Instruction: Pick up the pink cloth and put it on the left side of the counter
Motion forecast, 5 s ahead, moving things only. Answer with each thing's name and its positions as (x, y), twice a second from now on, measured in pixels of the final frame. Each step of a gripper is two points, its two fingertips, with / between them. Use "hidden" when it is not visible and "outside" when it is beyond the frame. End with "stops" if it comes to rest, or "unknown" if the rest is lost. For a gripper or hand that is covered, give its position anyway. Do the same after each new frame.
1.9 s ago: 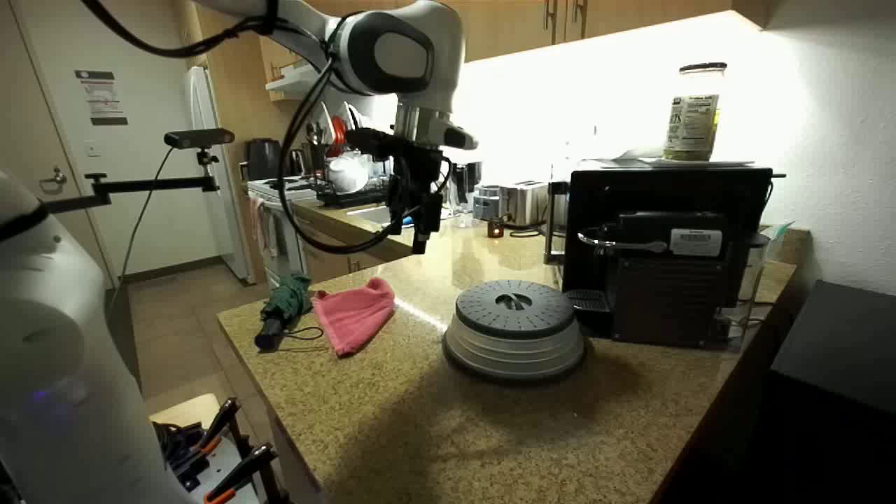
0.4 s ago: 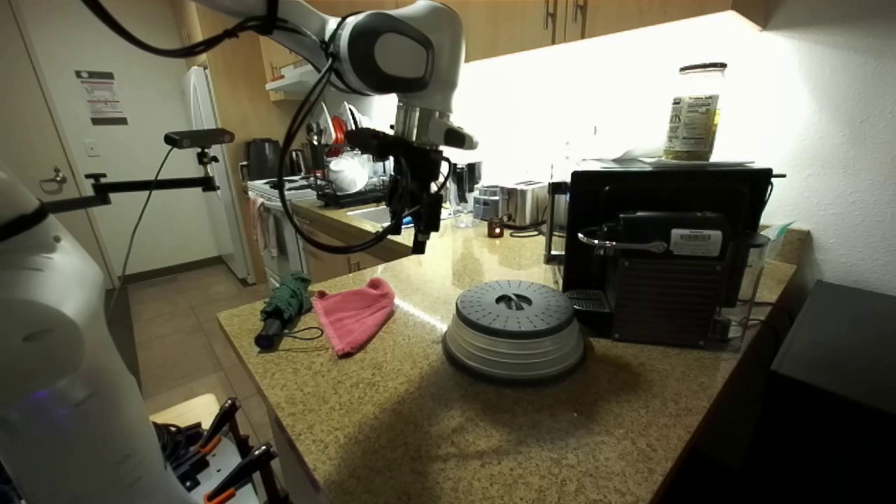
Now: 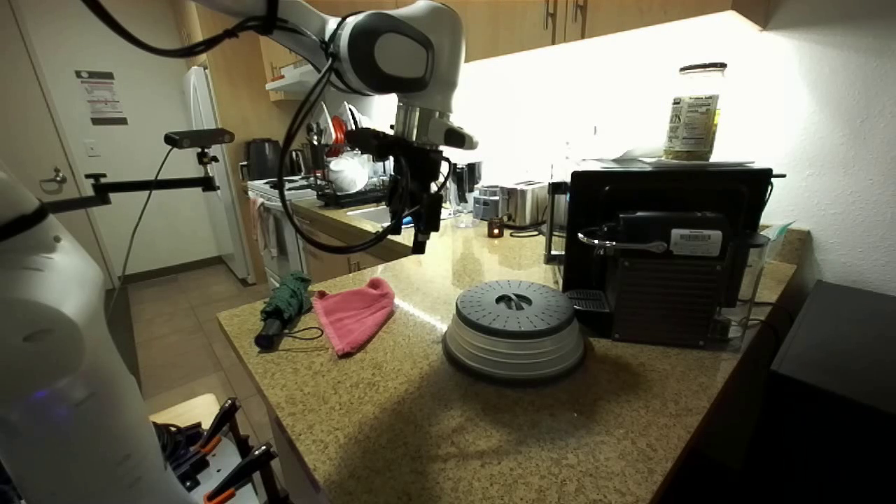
gripper: (417, 254)/(396, 237) (417, 254)/(396, 237) (417, 254)/(396, 237) (417, 254)/(396, 237) (418, 271)/(397, 253) (431, 294)/(407, 277) (436, 294)/(408, 277) (420, 288)/(389, 271) (418, 282)/(387, 268) (413, 284)/(382, 271) (397, 276)/(367, 263)

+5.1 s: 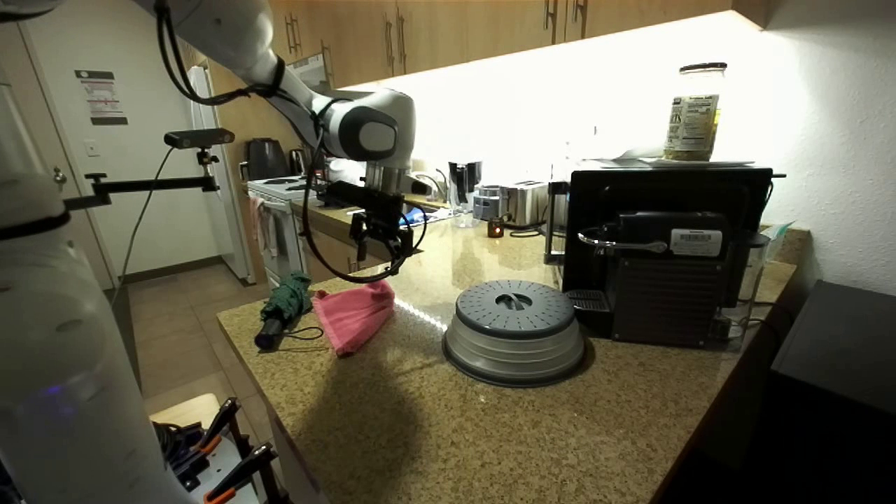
gripper: (393, 275)/(363, 262) (379, 276)/(349, 265) (378, 286)/(347, 276) (394, 294)/(362, 288) (409, 284)/(377, 279) (415, 288)/(385, 280) (412, 299)/(384, 288) (410, 308)/(390, 298) (407, 310)/(400, 306) (409, 309)/(407, 308) (416, 298)/(415, 297)

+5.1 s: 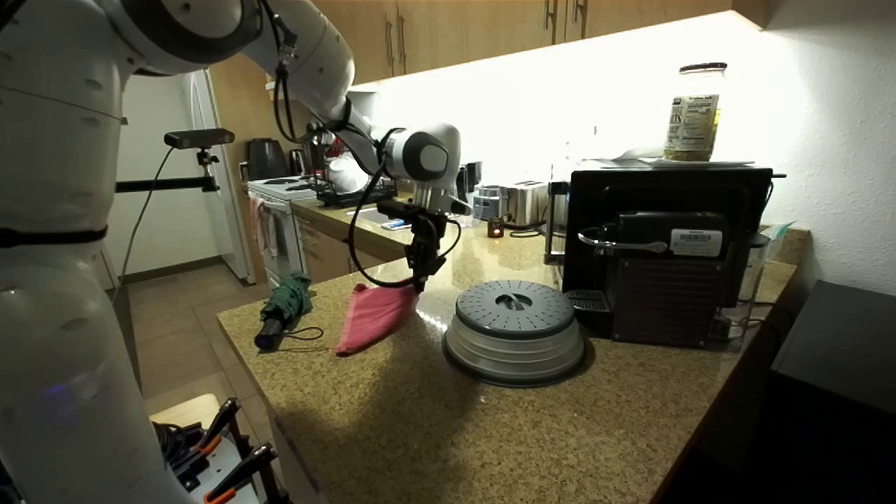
pink cloth: (374, 314) (397, 303) (414, 298) (423, 286) (431, 266) (439, 250) (447, 239) (452, 230) (465, 225) (464, 219) (463, 212)
gripper: (419, 291)/(418, 291) (423, 266)/(422, 266) (429, 253)/(428, 253) (435, 243)/(434, 243) (438, 221)/(437, 221) (454, 200)/(453, 200) (454, 195)/(454, 195) (458, 187)/(459, 186) (470, 183)/(471, 182) (475, 168)/(476, 168) (475, 160)/(475, 160)

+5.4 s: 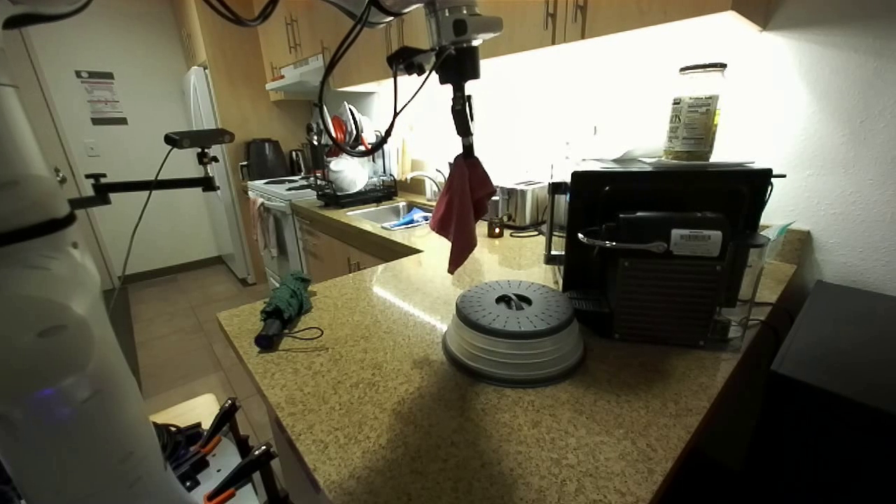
pink cloth: (462, 207) (465, 205) (468, 217) (474, 248) (457, 253) (445, 231) (466, 234) (483, 237) (484, 247) (488, 260) (486, 268)
gripper: (470, 158)/(470, 158) (472, 155)/(473, 155) (473, 160)/(473, 160) (482, 197)/(482, 196) (464, 206)/(464, 206) (453, 184)/(452, 184) (473, 181)/(473, 180) (492, 181)/(492, 181) (495, 190)/(496, 189) (498, 200)/(498, 200) (497, 207)/(498, 206)

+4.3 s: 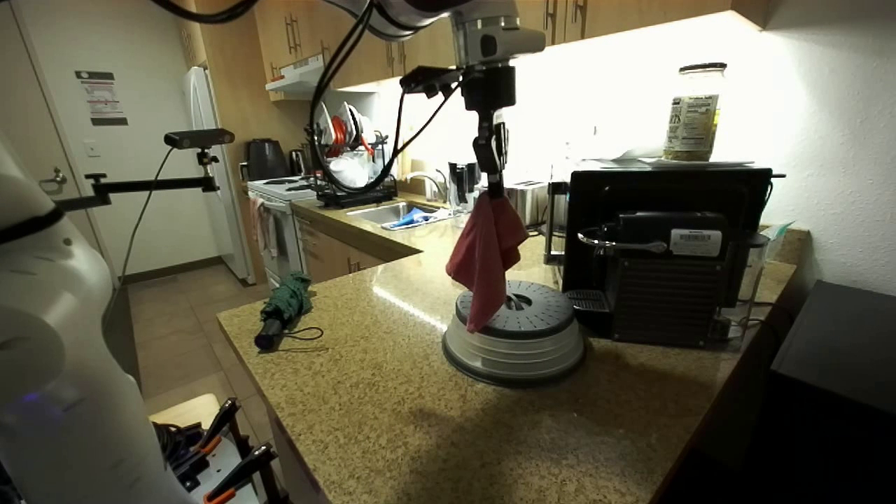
pink cloth: (487, 256) (488, 265) (482, 272) (463, 286) (449, 318) (449, 324) (449, 329) (449, 329) (454, 333) (490, 361) (525, 389)
gripper: (497, 197)/(497, 196) (499, 205)/(500, 204) (492, 206)/(494, 205) (471, 226)/(472, 225) (460, 259)/(462, 258) (460, 267)/(461, 266) (460, 269)/(462, 269) (460, 269)/(462, 269) (460, 269)/(462, 269) (513, 286)/(515, 285) (542, 313)/(545, 312)

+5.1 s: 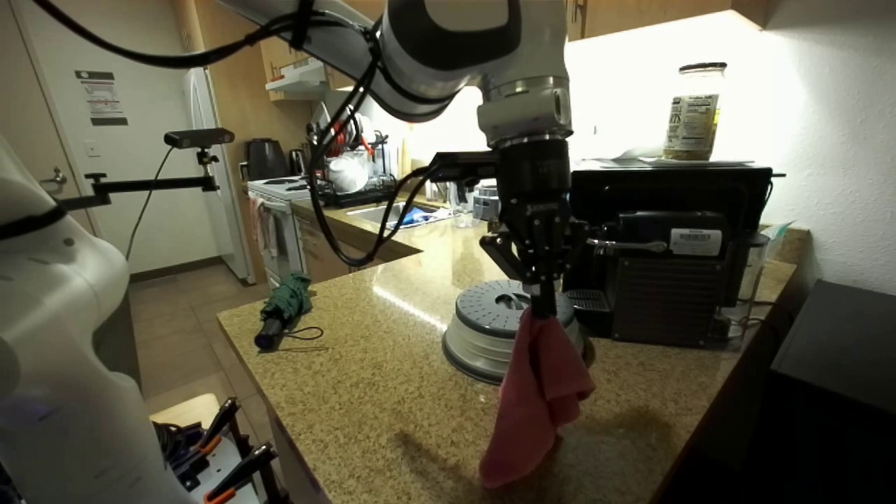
pink cloth: (535, 396) (528, 403) (524, 404) (522, 404) (518, 416) (510, 452) stops
gripper: (544, 316)/(547, 316) (533, 324)/(536, 323) (528, 324)/(531, 323) (524, 323)/(527, 323) (523, 324)/(527, 323) (504, 331)/(539, 326) (497, 300)/(556, 289) (501, 250)/(548, 237) (488, 227)/(518, 217) (467, 227)/(483, 220) (474, 220)/(482, 215)

